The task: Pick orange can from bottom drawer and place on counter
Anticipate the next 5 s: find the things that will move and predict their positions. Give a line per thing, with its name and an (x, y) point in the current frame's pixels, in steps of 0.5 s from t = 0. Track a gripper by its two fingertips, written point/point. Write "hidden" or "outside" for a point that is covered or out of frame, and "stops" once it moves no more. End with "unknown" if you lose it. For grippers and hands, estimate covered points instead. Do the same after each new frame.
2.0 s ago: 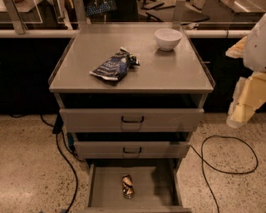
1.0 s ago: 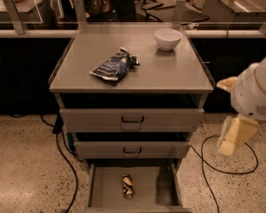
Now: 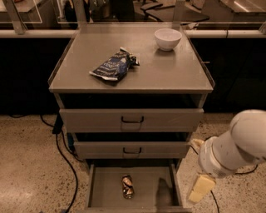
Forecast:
robot gripper: (191, 141)/(191, 201) (188, 151)/(186, 207) (185, 161)/(182, 211) (174, 173)/(171, 211) (165, 179)/(160, 211) (157, 183)/(152, 211) (152, 183)/(147, 211) (142, 177)/(138, 211) (133, 174)/(130, 211) (127, 172)/(124, 211) (127, 173)/(124, 211)

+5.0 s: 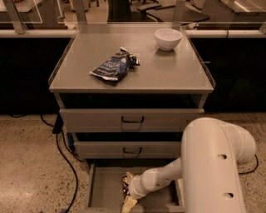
robot gripper: (127, 173)/(124, 211) (133, 175)/(131, 211) (141, 179)/(139, 211) (142, 180)/(138, 211) (137, 179)/(130, 211) (129, 176)/(121, 211) (121, 171)/(112, 207) (120, 170)/(111, 207) (118, 167)/(113, 205) (116, 163)/(114, 202) (117, 162)/(114, 200)

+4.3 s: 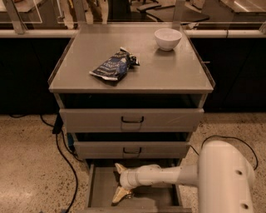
robot gripper: (116, 164)/(114, 202) (117, 162)/(114, 200) (118, 161)/(113, 199) (119, 160)/(112, 197) (121, 161)/(110, 197) (123, 161)/(108, 196) (125, 161)/(108, 194) (127, 161)/(108, 192) (128, 161)/(108, 192) (123, 167)/(104, 196) (123, 169)/(105, 196)

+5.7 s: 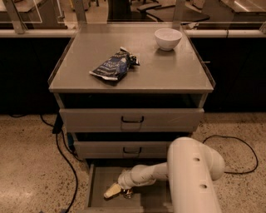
orange can: (128, 186) (127, 191) (127, 193) (127, 193) (128, 192) (129, 191) (131, 188) (130, 189) (130, 189) stops
robot gripper: (124, 170)/(106, 196) (133, 172)/(110, 194) (135, 173)/(111, 193) (134, 175)/(113, 194) (132, 179)/(116, 194) (131, 182)/(120, 193) (131, 183)/(124, 190) (130, 183)/(123, 190) (130, 182)/(123, 190) (130, 181)/(123, 190) (130, 179)/(123, 190)

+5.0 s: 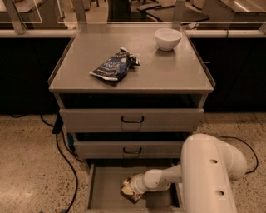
orange can: (132, 189) (128, 189) (123, 183) (123, 178) (123, 178) (123, 179) (121, 180) (119, 194) stops
robot gripper: (130, 179)/(123, 190) (127, 179)/(119, 192) (123, 173)/(116, 187) (124, 169)/(116, 183) (124, 169)/(116, 183) (124, 169)/(116, 183) (123, 170)/(114, 185) (131, 162)/(111, 197) (132, 161)/(111, 197) (141, 163)/(121, 201) (153, 164)/(132, 207)

